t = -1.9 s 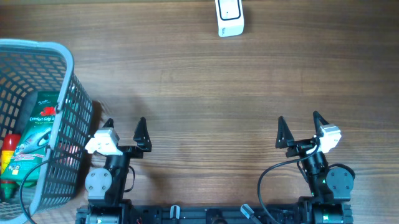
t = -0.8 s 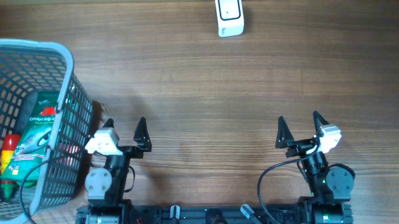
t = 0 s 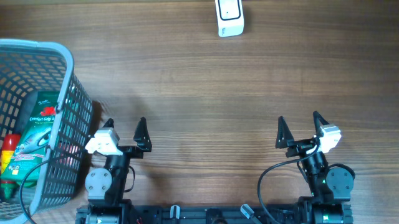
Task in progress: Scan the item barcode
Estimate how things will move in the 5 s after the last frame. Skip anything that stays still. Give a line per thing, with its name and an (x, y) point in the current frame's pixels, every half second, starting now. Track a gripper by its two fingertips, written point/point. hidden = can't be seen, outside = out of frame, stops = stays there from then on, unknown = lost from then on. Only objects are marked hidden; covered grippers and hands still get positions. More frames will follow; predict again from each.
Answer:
robot's left gripper: (113, 119)/(142, 118) (110, 121)/(141, 120) (109, 114)/(142, 114) (77, 95)/(116, 87) (78, 74)/(115, 60) (35, 65)/(70, 39) (10, 65)/(38, 32) outside (44, 124)/(35, 94) (59, 127)/(55, 98) (70, 138)/(66, 111)

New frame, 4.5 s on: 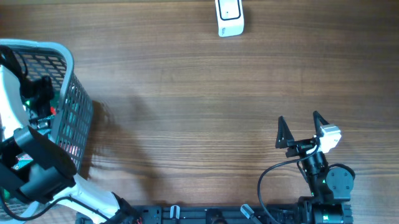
green 3M gloves packet: (32, 138) (35, 136) (38, 135) (29, 117) (13, 79) (56, 47) (161, 67) (201, 93) (214, 106) (220, 111) (221, 112)
robot's left gripper: (59, 127)/(55, 98) (70, 138)/(66, 111) (55, 126)/(55, 126) (26, 106)/(26, 105) (12, 79)/(12, 79) (57, 55)/(57, 55) (186, 77)/(186, 77) (210, 108)/(210, 109) (216, 115)/(217, 115) (194, 112)/(221, 125) (88, 60)/(124, 43)

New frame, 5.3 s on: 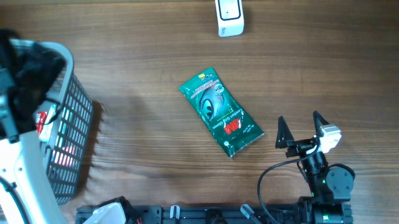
small jar with green lid: hidden hidden (29, 174) (29, 174) (29, 174) hidden (26, 144) hidden hidden (186, 103) (190, 103)
robot's left gripper: (24, 96)/(46, 60) (9, 168)/outside (34, 175)/(23, 145) (39, 183)/(28, 154) (37, 189)/(23, 162) (45, 188)/(38, 170) (44, 181)/(38, 163) (8, 105)/(4, 78) (126, 87)/(144, 71) (171, 108)/(188, 97) (187, 107)/(201, 97)

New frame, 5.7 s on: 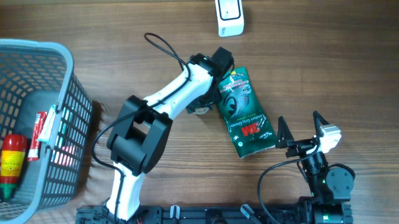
light teal wipes pack: (54, 126) (54, 126) (54, 126) (54, 126) (54, 126) (54, 126) (54, 126) (34, 68) (143, 93) (229, 117) (227, 133)
robot's left gripper: (192, 107)/(210, 101) (176, 93)/(205, 83) (50, 70)/(77, 33) (19, 131)/(24, 93) (45, 141)/(49, 110) (52, 145)/(57, 119) (49, 130)/(49, 129) (27, 77)/(27, 77) (183, 80)/(183, 80) (219, 118)/(220, 117) (209, 130)/(233, 115)

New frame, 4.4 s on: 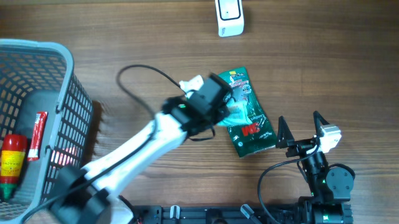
light teal wipes pack: (229, 113) (228, 133) stops
small pink patterned pack: (64, 156) (64, 156) (64, 156) (64, 156) (64, 156) (64, 156) (64, 156) (64, 156) (33, 104) (54, 90) (115, 109)
robot's left gripper: (218, 112)/(218, 112) (213, 129)/(226, 120) (203, 107)/(234, 98) (82, 68)/(119, 47) (9, 134)/(18, 94) (44, 158)/(45, 124) (64, 167)/(69, 137) (69, 164)/(72, 149) outside (108, 87)/(121, 74) (176, 118)/(188, 109)

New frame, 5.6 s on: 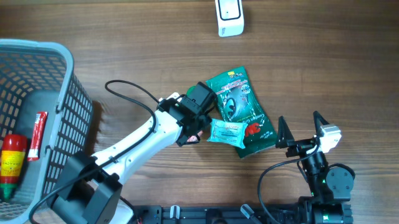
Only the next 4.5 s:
robot's left gripper: (184, 134)/(202, 120) (178, 96)/(205, 80) (113, 73)/(142, 50) (45, 67)/(72, 35) (7, 118)/(8, 77) (40, 122)/(34, 90) (43, 122)/(36, 92) (47, 127)/(40, 99) (48, 133)/(42, 106) (48, 147)/(33, 125)

